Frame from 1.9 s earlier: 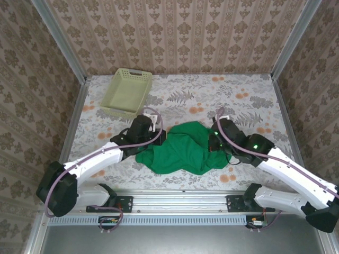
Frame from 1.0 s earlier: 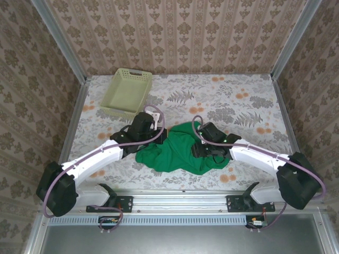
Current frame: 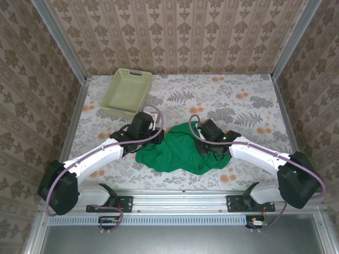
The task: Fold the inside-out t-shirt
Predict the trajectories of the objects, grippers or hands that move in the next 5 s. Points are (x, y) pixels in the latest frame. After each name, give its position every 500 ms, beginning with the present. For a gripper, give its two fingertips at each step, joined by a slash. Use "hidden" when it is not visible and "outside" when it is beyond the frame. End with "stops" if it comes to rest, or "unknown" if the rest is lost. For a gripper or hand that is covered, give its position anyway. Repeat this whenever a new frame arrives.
green t-shirt: (185, 150) (187, 148) (189, 144) (192, 139) (195, 145) (195, 146) (195, 147) (215, 137) (243, 135) (250, 142) (249, 141)
robot's left gripper: (163, 134)/(163, 134) (163, 128)/(163, 128) (177, 116)/(177, 116) (180, 96)/(180, 96) (181, 78)/(181, 78) (150, 144)/(160, 146) (151, 150)/(160, 153) (153, 70)/(154, 70) (165, 88)/(173, 91) (198, 121)/(208, 125) (206, 123)/(212, 126)
robot's right gripper: (199, 146)/(201, 145) (209, 138)/(209, 138) (225, 125)/(225, 124) (236, 122)/(237, 122) (227, 124)/(227, 124) (225, 131)/(226, 131) (226, 131)/(227, 131) (270, 92)/(270, 92) (273, 75)/(273, 75) (260, 106)/(261, 107) (263, 111)/(264, 111)

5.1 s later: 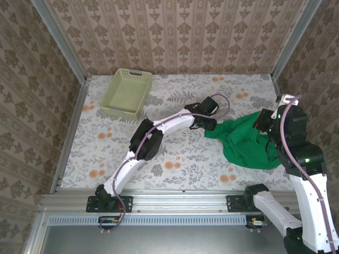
green t-shirt: (249, 141) (236, 133) (212, 120) (178, 108) (139, 104) (162, 121) (172, 127) (181, 134) (185, 137) (192, 134) (195, 130)
robot's left gripper: (208, 125)/(212, 126) (198, 118)/(198, 118) (114, 63)/(114, 63) (92, 70)/(93, 70) (80, 51)/(80, 51) (193, 108)/(193, 108) (222, 138)/(229, 144) (136, 137)/(150, 137) (130, 155)/(140, 152) (140, 144)/(140, 144) (131, 121)/(134, 120)
robot's right gripper: (264, 111)/(265, 111) (269, 108)/(270, 108) (294, 73)/(295, 73) (256, 60)/(256, 60) (212, 36)/(213, 37) (212, 66)/(212, 66) (242, 78)/(255, 84) (198, 130)/(214, 130) (187, 145)/(195, 143) (220, 124)/(221, 124) (234, 111)/(244, 115)

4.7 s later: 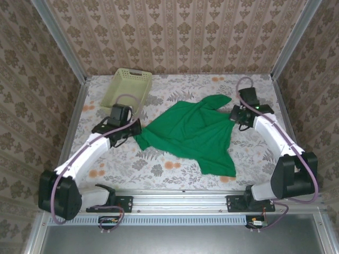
green t-shirt: (196, 132) (194, 128) (194, 126) (193, 125) (193, 124) (192, 123) (192, 120) (201, 108) (210, 105) (204, 102) (203, 68)
robot's left gripper: (139, 127)/(139, 127) (128, 130)/(137, 127) (128, 140)/(139, 136) (129, 140)/(139, 136) (137, 145)/(147, 143) (134, 146)/(142, 141) (138, 142)/(138, 142) (126, 80)/(126, 80) (121, 77)/(121, 77) (126, 59)/(126, 59) (123, 37)/(123, 37)
robot's right gripper: (236, 117)/(237, 117) (232, 121)/(244, 126) (211, 155)/(223, 156) (209, 160)/(217, 161) (221, 146)/(221, 146) (221, 144)/(221, 144) (227, 143)/(228, 143) (274, 79)/(275, 80) (293, 71)/(294, 72) (266, 46)/(267, 46) (275, 30)/(276, 30)

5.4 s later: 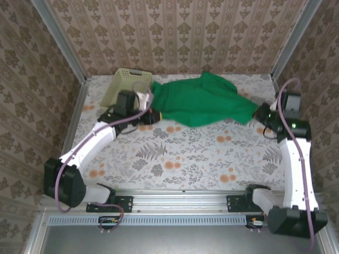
green t-shirt: (201, 101) (201, 125) (202, 130) (203, 132) (206, 134) (211, 137) stops
robot's left gripper: (160, 115)/(160, 115) (149, 155)/(149, 155) (138, 162)/(144, 161) (158, 129)/(167, 128) (159, 138)/(169, 136) (158, 109)/(169, 107) (164, 101)/(175, 101) (159, 105)/(165, 105) (153, 102)/(157, 102) (156, 101)/(160, 101) (154, 102)/(158, 102)
robot's right gripper: (258, 111)/(258, 111) (248, 158)/(249, 159) (257, 161)/(262, 168) (242, 127)/(256, 137) (219, 117)/(231, 124) (237, 129)/(248, 139) (232, 115)/(244, 123) (236, 120)/(248, 129) (242, 121)/(254, 131) (241, 96)/(254, 103) (244, 97)/(257, 103)

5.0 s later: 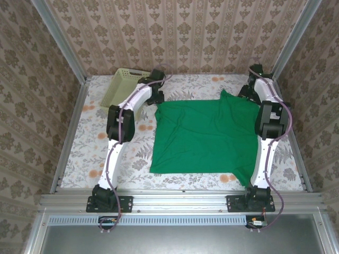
green t-shirt: (211, 137) (211, 137) (210, 141) (209, 146) (209, 150) stops
robot's left gripper: (154, 102)/(158, 102) (157, 102)/(158, 102) (158, 98)/(158, 98) (151, 106)/(151, 106) (153, 146)/(153, 146) (153, 139)/(154, 139) stops
robot's right gripper: (244, 97)/(257, 103) (244, 100)/(252, 103) (251, 101)/(252, 101) (255, 119)/(256, 120) (249, 142)/(258, 149) (255, 133)/(263, 140) (254, 136)/(257, 139) (253, 130)/(259, 135) (251, 141)/(256, 145) (238, 135)/(238, 135) (244, 136)/(251, 139)

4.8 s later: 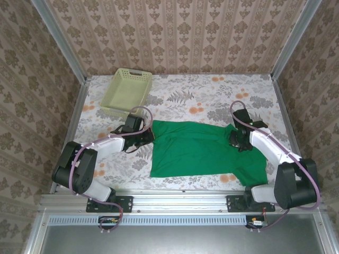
green t-shirt: (209, 151) (209, 151) (209, 151) (209, 151) (208, 152) (208, 152) (208, 152) (208, 152) (209, 150) (209, 147) (209, 141)
robot's left gripper: (152, 138)/(152, 137) (152, 138)/(152, 138) (152, 138)/(152, 138) (151, 136)/(151, 136) (145, 138)/(145, 138) (145, 139)/(145, 139) (145, 141)/(146, 141) (146, 141)/(146, 141) (146, 141)/(146, 141) (147, 133)/(147, 133) (143, 105)/(143, 105)
robot's right gripper: (235, 143)/(240, 145) (245, 129)/(252, 132) (248, 130)/(255, 133) (263, 131)/(263, 132) (254, 130)/(265, 136) (244, 138)/(250, 142) (231, 154)/(236, 156) (234, 143)/(239, 145) (234, 144)/(241, 147) (243, 134)/(244, 134) (251, 90)/(252, 90)

